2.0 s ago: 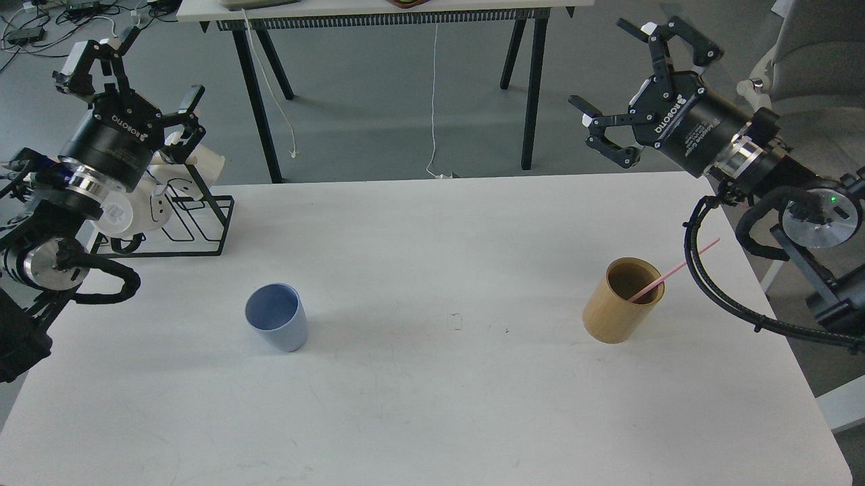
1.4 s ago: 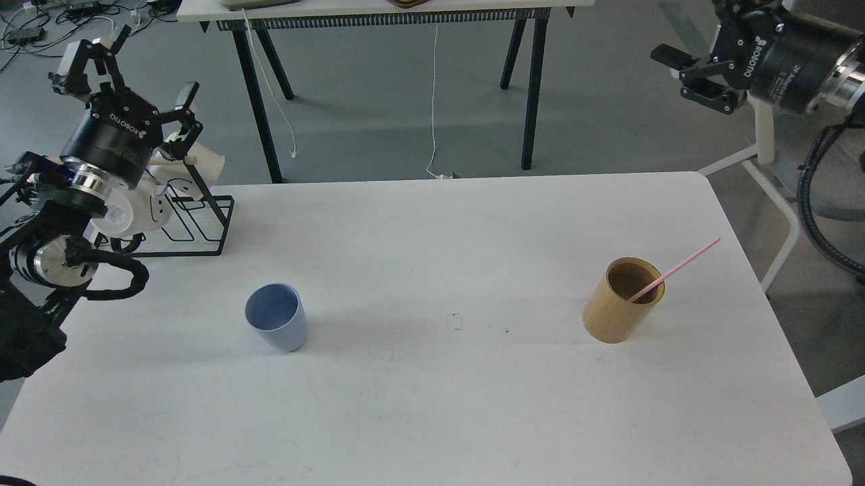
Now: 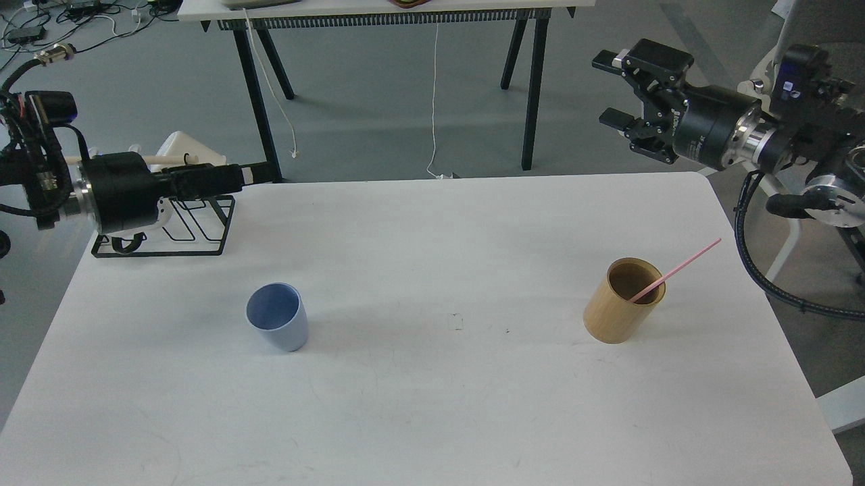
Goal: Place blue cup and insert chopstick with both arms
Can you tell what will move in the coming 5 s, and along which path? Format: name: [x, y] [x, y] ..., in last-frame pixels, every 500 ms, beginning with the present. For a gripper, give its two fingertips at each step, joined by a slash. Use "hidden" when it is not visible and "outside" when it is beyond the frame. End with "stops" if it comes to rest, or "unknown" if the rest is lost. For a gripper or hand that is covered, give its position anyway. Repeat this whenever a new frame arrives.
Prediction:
blue cup: [277, 317] [277, 317] [277, 317] [277, 317] [282, 315] [322, 292] [361, 269] [436, 264] [481, 287] [484, 292] [469, 287]
robot's left gripper: [267, 171]/[236, 173] [274, 247]/[236, 215] [283, 289]/[247, 260] [284, 298]/[249, 273] [283, 294]/[265, 281] [273, 286]/[273, 286] [313, 254]/[313, 254] [423, 225]/[422, 225] [466, 259]/[466, 259] [464, 264]/[463, 263] [454, 260]/[452, 259]
robot's right gripper: [595, 57]/[600, 110] [595, 56]/[593, 113] [621, 52]/[618, 110] [623, 52]/[619, 110] [634, 50]/[630, 108] [642, 49]/[637, 107] [674, 34]/[655, 98] [715, 29]/[685, 93] stops

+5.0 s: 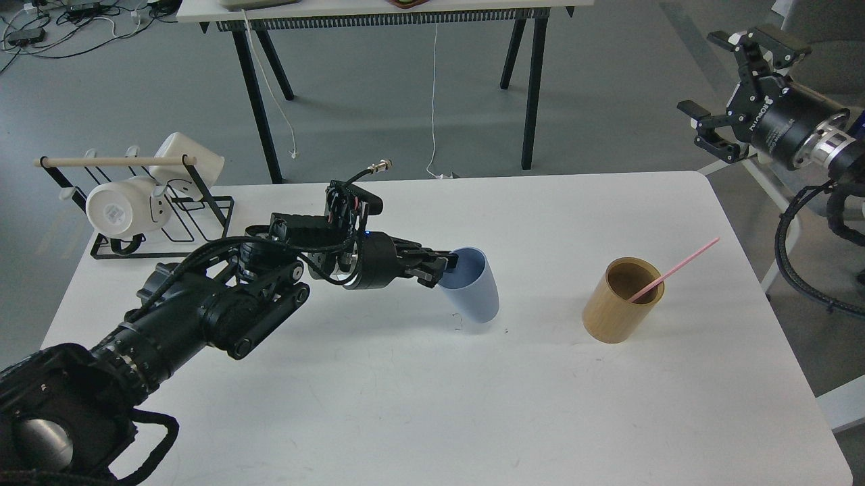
blue cup: [469, 285] [465, 308] [453, 304] [452, 304] [465, 309] stops
robot's left gripper: [453, 259]/[450, 257] [451, 281]/[448, 279] [437, 276]/[434, 274] [438, 277]/[429, 272] [457, 286]/[428, 266] [459, 171]/[431, 176] [308, 25]/[345, 76] [305, 47]/[341, 96] [308, 58]/[342, 106] [307, 63]/[340, 111] [306, 72]/[339, 119]
robot's right gripper: [710, 33]/[681, 98] [714, 31]/[684, 95] [714, 30]/[684, 95] [714, 30]/[684, 95] [714, 31]/[684, 96] [697, 28]/[684, 92] [725, 118]/[771, 133] [740, 211]/[797, 211] [693, 255]/[740, 261] [677, 262]/[698, 266] [669, 259]/[690, 263]

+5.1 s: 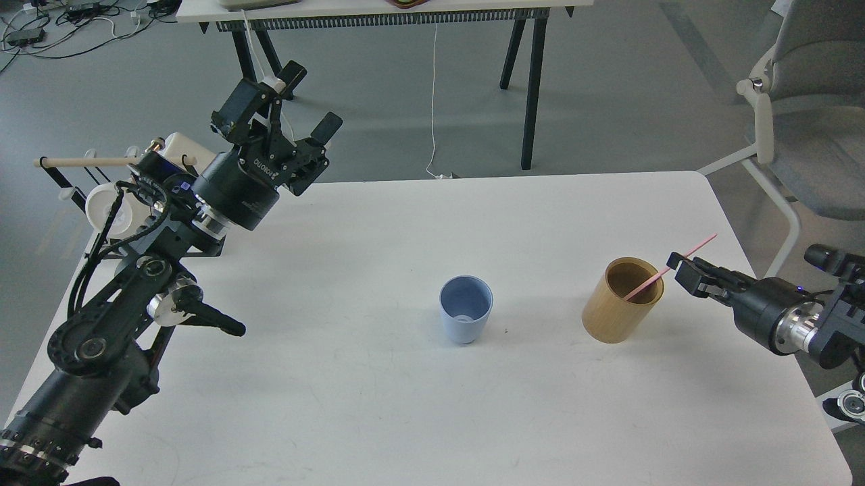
pink chopstick: [657, 277] [657, 277] [657, 277] [655, 276] [650, 271] [653, 259] [688, 205] [647, 148] [492, 199] [470, 221] [463, 262]
robot's left gripper: [306, 72]/[338, 119] [308, 76]/[339, 123] [310, 79]/[342, 126] [310, 83]/[342, 129] [310, 84]/[341, 131] [309, 87]/[341, 133] [313, 89]/[345, 135] [312, 94]/[343, 140] [313, 99]/[344, 144] [306, 110]/[337, 155] [307, 107]/[338, 152]
robot's right gripper: [669, 258]/[690, 263] [666, 259]/[682, 263] [663, 251]/[676, 254] [664, 252]/[671, 254] [663, 249]/[666, 250] [669, 235]/[671, 235] [711, 178]/[713, 179] [673, 113]/[675, 113] [494, 175]/[496, 174] [464, 195]/[466, 193] [455, 232]/[463, 226]

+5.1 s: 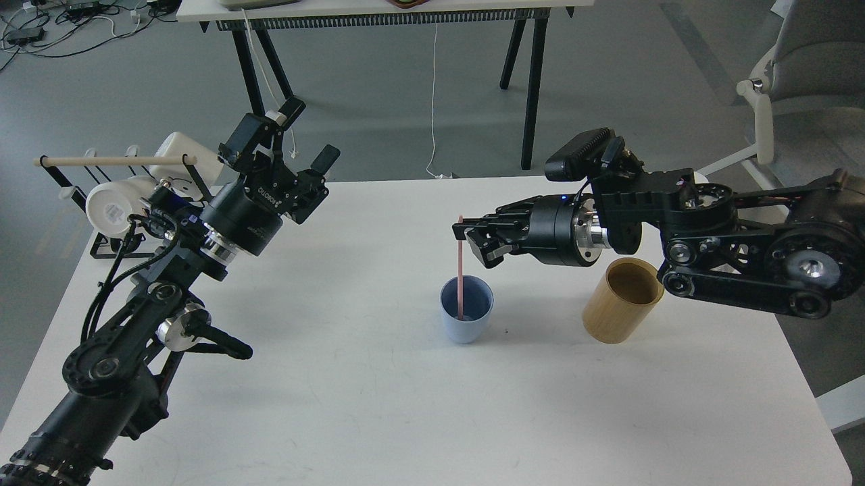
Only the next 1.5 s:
robot's left gripper: [306, 107]/[337, 151] [305, 105]/[336, 149] [259, 100]/[295, 145] [229, 85]/[271, 132]
robot's right gripper: [453, 235]/[464, 227] [431, 177]/[475, 159] [536, 14]/[536, 78] [631, 39]/[582, 100]

